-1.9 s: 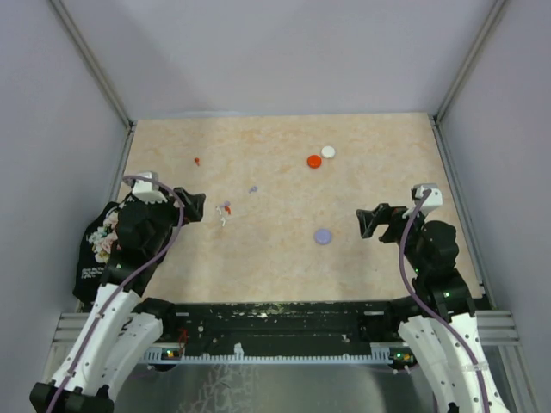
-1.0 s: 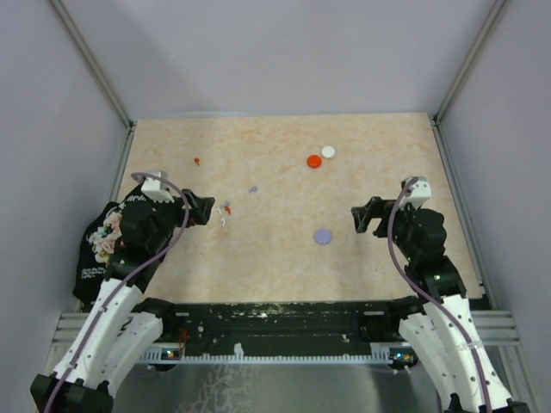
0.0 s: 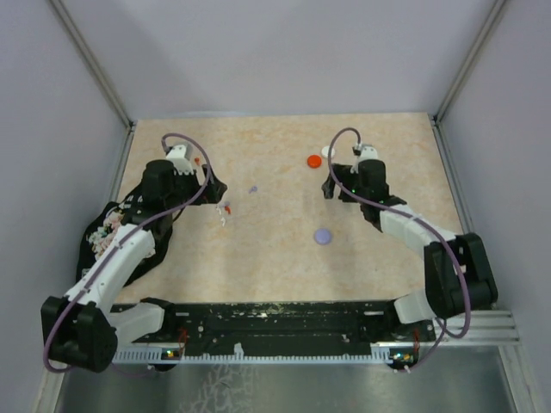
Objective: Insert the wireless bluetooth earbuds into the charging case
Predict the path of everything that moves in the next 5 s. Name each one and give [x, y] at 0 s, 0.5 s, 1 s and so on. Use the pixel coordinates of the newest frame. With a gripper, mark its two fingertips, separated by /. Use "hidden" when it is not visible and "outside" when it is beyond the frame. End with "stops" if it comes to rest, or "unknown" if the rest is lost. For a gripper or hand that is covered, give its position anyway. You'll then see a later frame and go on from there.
orange charging case: [314, 161] [314, 161] hidden hidden hidden hidden [293, 227] hidden hidden hidden hidden
robot's left gripper: [199, 186]/[225, 186] [206, 193]/[230, 192] [211, 200]/[234, 199] [216, 201]/[238, 200] [223, 211]/[242, 211] [224, 216]/[243, 215] [229, 218]/[246, 216] [233, 218]/[249, 216] [235, 219]/[250, 217] [237, 221]/[252, 219] [244, 218]/[256, 217]
robot's right gripper: [323, 187]/[348, 188] [304, 157]/[328, 158] [305, 160]/[323, 161] [304, 175]/[318, 175] [283, 229]/[298, 221] [288, 232]/[306, 224] [285, 235]/[301, 227] [285, 233]/[300, 226] [285, 234]/[302, 228] [289, 235]/[303, 230] [279, 228]/[291, 218]

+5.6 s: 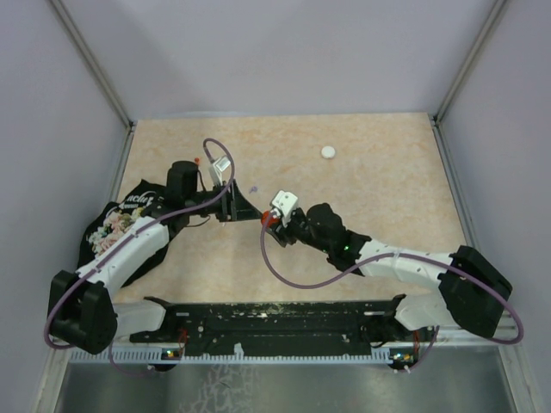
orange charging case: [269, 219] [264, 218] [262, 215] [262, 208] [267, 218] [270, 223] [272, 226] stops
robot's left gripper: [255, 216]/[262, 215] [257, 216]/[263, 216] [260, 216]/[261, 216] [257, 205]/[258, 206] [265, 218]/[265, 220] [269, 223]/[270, 226] [269, 225]/[270, 228] [270, 225]/[270, 228] [270, 226]/[270, 229] [270, 227]/[270, 230] [270, 216]/[271, 234]
robot's right gripper: [265, 227]/[274, 213] [258, 226]/[266, 211] [258, 226]/[266, 211] [266, 235]/[278, 205] [271, 244]/[277, 215] [270, 244]/[273, 222] [272, 241]/[272, 222] [272, 238]/[272, 223] [272, 238]/[272, 228] stops

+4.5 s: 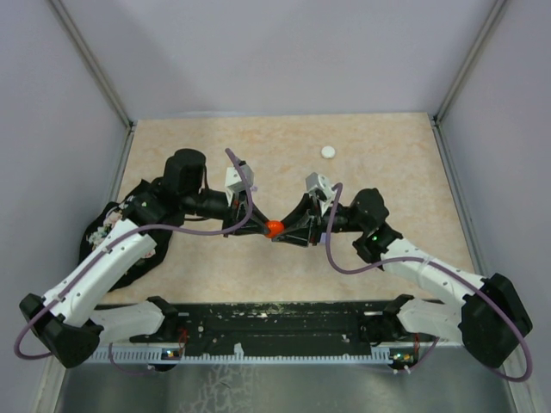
orange charging case: [274, 229] [274, 230] [274, 229] [273, 228] [273, 226] [272, 224] [273, 221] [281, 218] stops
robot's left gripper: [270, 226]/[270, 230] [270, 216]/[271, 234] [272, 214]/[274, 232] [271, 213]/[274, 228] [269, 209]/[273, 224] [265, 200]/[270, 214] [257, 187]/[267, 203] [228, 183]/[245, 188] [199, 180]/[215, 177] [189, 161]/[201, 160] [192, 162]/[201, 161]
robot's right gripper: [271, 236]/[271, 230] [271, 237]/[271, 230] [270, 236]/[270, 229] [270, 234]/[270, 227] [270, 233]/[270, 226] [271, 235]/[270, 228] [271, 231]/[272, 224] [280, 226]/[282, 220] stops

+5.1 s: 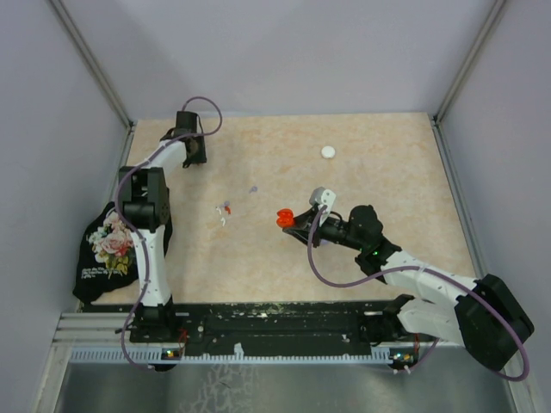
robot's left gripper: [193, 162]/[200, 162] [197, 165]/[198, 165] [204, 194]/[204, 194] [202, 201]/[207, 201] [206, 195]/[213, 196] [207, 197]/[214, 198] [207, 197]/[213, 198] [207, 197]/[212, 197] [206, 196]/[213, 197] [207, 198]/[213, 199] [209, 200]/[212, 201]

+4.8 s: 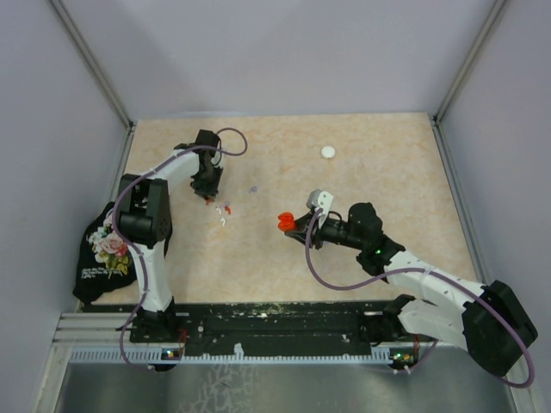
orange charging case: [287, 222] [287, 222] [286, 220] [280, 212] [270, 198] [263, 189] [259, 190] stops
orange earbud: [208, 200] [208, 201] [209, 201] [213, 196] hidden hidden [250, 180] hidden hidden hidden hidden
robot's left gripper: [208, 199]/[213, 200] [209, 201]/[212, 201] [210, 203]/[213, 203] [217, 190]/[220, 190] [225, 179]/[228, 179] [237, 174]/[240, 175] [249, 179]/[251, 181] [257, 185]/[259, 187] [258, 189]/[260, 191] stops
robot's right gripper: [285, 231]/[288, 225] [285, 231]/[288, 225] [285, 230]/[288, 224] [279, 221]/[282, 215] [268, 207]/[272, 201] [259, 198]/[263, 192] [255, 198]/[259, 191] [252, 201]/[256, 194] stops

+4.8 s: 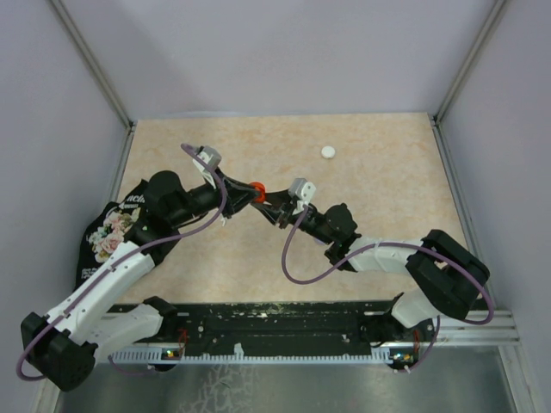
orange charging case: [257, 192] [256, 193] [256, 194] [255, 194] [257, 192] [259, 190] [271, 195] [280, 201] stops
robot's left gripper: [258, 190]/[260, 192] [259, 191]/[260, 193] [258, 191]/[260, 193] [258, 194]/[260, 197] [254, 188]/[263, 201] [246, 177]/[260, 190] [229, 182]/[250, 189] [221, 202]/[236, 203] [223, 203]/[231, 204] [225, 207]/[231, 207] [227, 208]/[231, 209]
robot's right gripper: [251, 201]/[255, 194] [250, 202]/[254, 196] [250, 202]/[253, 196] [250, 202]/[253, 196] [250, 200]/[254, 194] [253, 198]/[257, 191] [267, 202]/[272, 196] [277, 208]/[281, 202] stops

